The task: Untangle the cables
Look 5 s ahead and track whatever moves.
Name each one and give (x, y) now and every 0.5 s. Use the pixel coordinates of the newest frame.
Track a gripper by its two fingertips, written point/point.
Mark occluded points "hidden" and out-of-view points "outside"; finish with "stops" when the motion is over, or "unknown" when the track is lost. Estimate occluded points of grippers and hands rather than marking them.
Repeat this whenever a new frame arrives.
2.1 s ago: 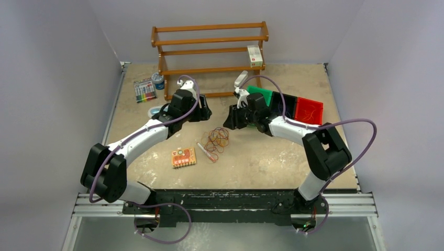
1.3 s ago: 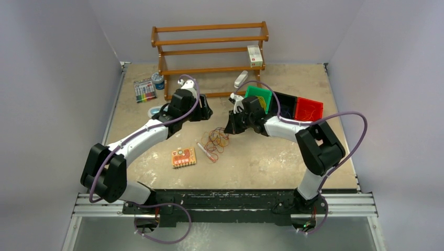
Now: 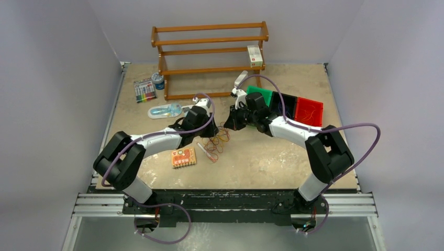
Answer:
orange cable: (216, 142) (219, 137) (230, 113) (262, 98) (289, 86) (292, 94) (296, 101) (302, 96) (300, 108) (301, 107) (306, 99)
dark purple cable: (216, 137) (216, 133) (215, 130) (214, 131) (213, 133) (211, 134) (208, 135) stops
robot's left gripper: (215, 130)/(218, 130) (206, 127)/(207, 127) (204, 131)/(205, 131) (202, 131)/(203, 131) (200, 131)/(200, 131) (197, 130)/(198, 130) (196, 131)/(198, 130) (192, 112)/(206, 111) (192, 103)/(207, 103) stops
robot's right gripper: (224, 125)/(224, 125) (236, 108)/(236, 108) (254, 74)/(254, 74) (284, 47)/(284, 47) (350, 33)/(350, 33) (402, 35)/(402, 35) (409, 39)/(409, 39) (351, 34)/(351, 34) (325, 29)/(325, 29) (335, 32)/(335, 32) (350, 15)/(350, 15)

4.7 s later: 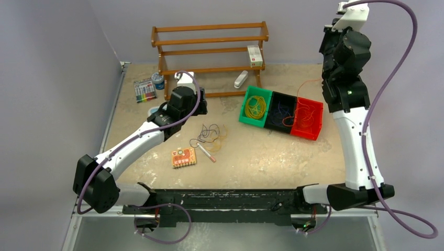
orange cable: (302, 106) (310, 93) (311, 96) (309, 104) (307, 111) (307, 112) (307, 113) (306, 115) stops
robot's right gripper: (336, 28)/(336, 28) (357, 11)/(357, 11) (341, 35)/(341, 35) (328, 63)/(328, 63) (338, 74)/(338, 74) (329, 87)/(329, 87) (318, 97)/(318, 97) (308, 103)/(308, 103) (307, 105)/(307, 105) (303, 113)/(303, 113) (302, 110)/(306, 111)

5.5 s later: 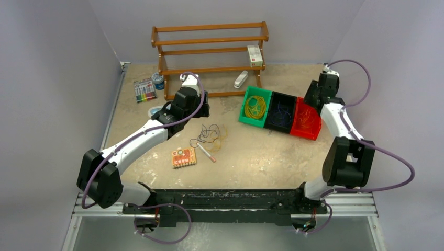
yellow cable: (217, 141) (217, 141) (217, 141) (217, 141) (217, 141) (217, 141) (221, 135) (225, 122) (230, 94) (246, 95) (257, 99)
robot's left gripper: (195, 106)/(208, 107) (196, 106)/(209, 107) (196, 119)/(210, 119) (200, 123)/(213, 123) (200, 128)/(213, 128) (203, 130)/(215, 131) (205, 130)/(208, 130) (204, 129)/(205, 129) stops
robot's right gripper: (307, 100)/(316, 103) (294, 87)/(302, 88) (239, 108)/(246, 107) (222, 123)/(228, 122) (222, 124)/(227, 123) (223, 126)/(227, 126) (224, 127)/(224, 127) (225, 104)/(225, 104) (239, 71)/(239, 71) (252, 74)/(252, 74) (259, 78)/(259, 78)

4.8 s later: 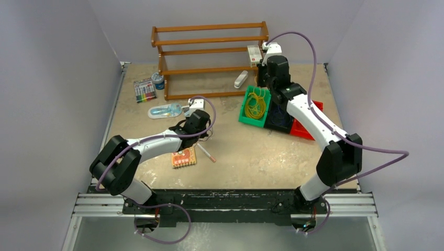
yellow cable: (257, 98) (257, 100) (257, 102) (256, 106) stops
dark purple cable: (205, 134) (205, 134) (205, 134) (205, 134) (205, 134) (205, 134) (205, 134) (205, 133) (208, 129) (211, 125) (215, 122)
robot's left gripper: (202, 129)/(203, 129) (202, 129)/(203, 129) (202, 129)/(203, 129) (202, 128)/(203, 128) (202, 128)/(203, 128) (202, 128)/(203, 128) (202, 128)/(203, 128) (203, 128)/(203, 128) (205, 124)/(206, 124) (208, 120)/(209, 120) (212, 117)/(213, 118)
robot's right gripper: (259, 75)/(259, 75) (260, 81)/(260, 81) (264, 79)/(264, 79) (260, 90)/(260, 90) (254, 100)/(254, 100) (253, 103)/(253, 103) (254, 91)/(259, 90) (262, 89)/(269, 89) (263, 96)/(271, 94) (257, 100)/(265, 97) (239, 110)/(247, 105)

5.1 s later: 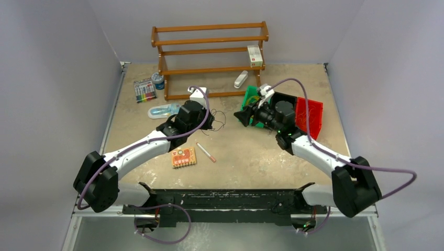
dark purple cable: (215, 121) (217, 121) (218, 121) (219, 122) (222, 125) (240, 116) (266, 101) (279, 96) (281, 100) (281, 106) (281, 109)
robot's left gripper: (213, 117)/(214, 118) (215, 118)/(216, 118) (215, 118)/(216, 118) (210, 118)/(211, 119) (209, 118)/(210, 119) (209, 116)/(215, 117) (206, 119)/(212, 119) stops
robot's right gripper: (234, 113)/(242, 107) (222, 114)/(228, 108) (222, 114)/(222, 114) (226, 115)/(226, 115) (229, 118)/(229, 118) (238, 95)/(238, 95) (260, 82)/(260, 82) (286, 79)/(286, 79) (291, 84)/(291, 84) (289, 100)/(289, 100) (293, 102)/(293, 102)

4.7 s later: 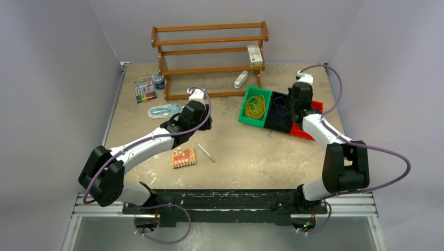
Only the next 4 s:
dark purple cable: (281, 106) (280, 111) stops
robot's left gripper: (204, 119)/(211, 120) (204, 120)/(211, 120) (204, 120)/(211, 120) (204, 120)/(210, 120) (202, 119)/(210, 120) (200, 119)/(208, 119) (187, 107)/(197, 106) (161, 104)/(176, 98) (153, 107)/(170, 99)
robot's right gripper: (291, 101)/(291, 101) (287, 104)/(287, 104) (279, 110)/(279, 110) (277, 110)/(278, 110) (280, 99)/(285, 99) (282, 89)/(289, 90) (281, 78)/(296, 75) (284, 79)/(307, 76) (293, 89)/(316, 89)

